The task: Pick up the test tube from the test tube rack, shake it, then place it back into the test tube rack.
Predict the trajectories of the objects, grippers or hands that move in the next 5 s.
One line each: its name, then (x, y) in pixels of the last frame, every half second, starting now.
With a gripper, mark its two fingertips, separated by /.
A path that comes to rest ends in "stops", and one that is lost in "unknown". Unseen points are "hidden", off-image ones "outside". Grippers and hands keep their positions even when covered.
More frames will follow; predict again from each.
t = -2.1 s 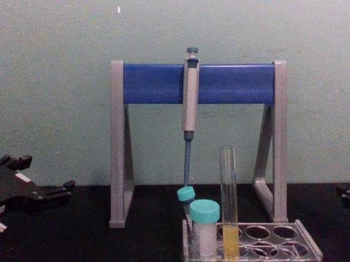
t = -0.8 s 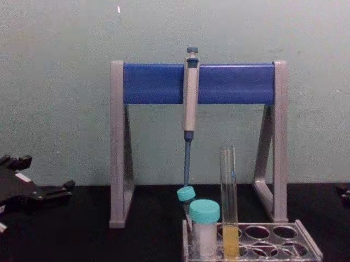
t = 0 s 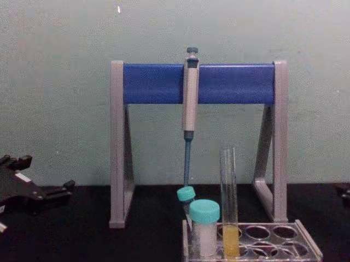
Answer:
robot's right gripper: (340, 187)/outside (340, 187)/outside (330, 187)/outside (306, 200)/(342, 178) (271, 217)/(301, 190) (231, 214)/(260, 186) (210, 203)/(239, 177) (202, 199)/(231, 175) (202, 199)/(231, 175) (205, 196)/(228, 176) (213, 190)/(223, 182)

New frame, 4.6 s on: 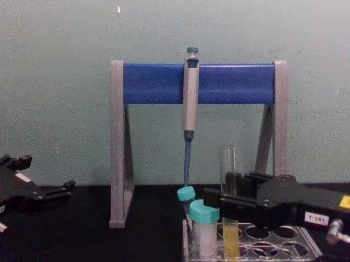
glass test tube with yellow liquid: (230, 212) (228, 212) (228, 212) (233, 206) (240, 186) (245, 153) (250, 131) (261, 132) (281, 141) (251, 134) (267, 134)
robot's right gripper: (205, 195)/(227, 177) (215, 189)/(222, 183) (215, 189)/(222, 183) (224, 181)/(230, 176) (230, 154)/(236, 149) (239, 116)/(246, 113) (243, 98)/(251, 95) (255, 99)/(262, 97) (273, 108)/(281, 105) (245, 100)/(252, 98) (251, 97)/(258, 95)

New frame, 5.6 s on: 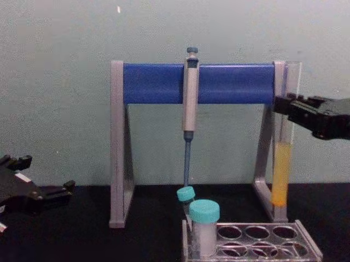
glass test tube with yellow liquid: (286, 134) (274, 155) (249, 136) (265, 144) (280, 152) (272, 159) (246, 141) (261, 136) (261, 137) (259, 137) (253, 147)
robot's right gripper: (278, 101)/(286, 99) (265, 119)/(272, 115) (243, 104)/(250, 101) (257, 99)/(265, 97) (284, 103)/(292, 100) (265, 123)/(272, 119) (240, 108)/(247, 105) (256, 104)/(263, 101) (256, 104)/(264, 102) (254, 104)/(262, 101) (243, 105)/(250, 102)

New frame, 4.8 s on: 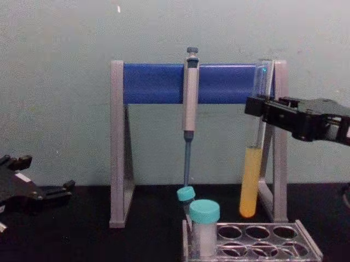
glass test tube with yellow liquid: (256, 138) (248, 162) (245, 169) (241, 180) (238, 194) (234, 201) (233, 210) (232, 213) stops
robot's right gripper: (249, 103)/(256, 100) (240, 124)/(246, 121) (239, 135)/(246, 132) (233, 144)/(239, 141) (228, 162)/(235, 159) (225, 172)/(232, 168) (224, 184)/(231, 180) (223, 187)/(230, 183) (218, 188)/(232, 181) (211, 192)/(238, 177) (210, 193)/(240, 176)

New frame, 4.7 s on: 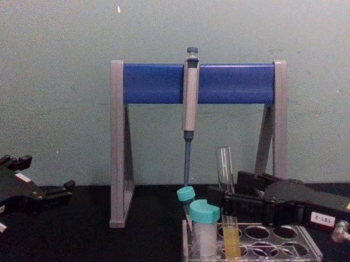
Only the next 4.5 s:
robot's right gripper: (210, 193)/(240, 176) (214, 171)/(244, 155) (265, 106)/(305, 93) (327, 165)/outside (329, 220)/outside (321, 237)/outside (322, 235)/outside stops

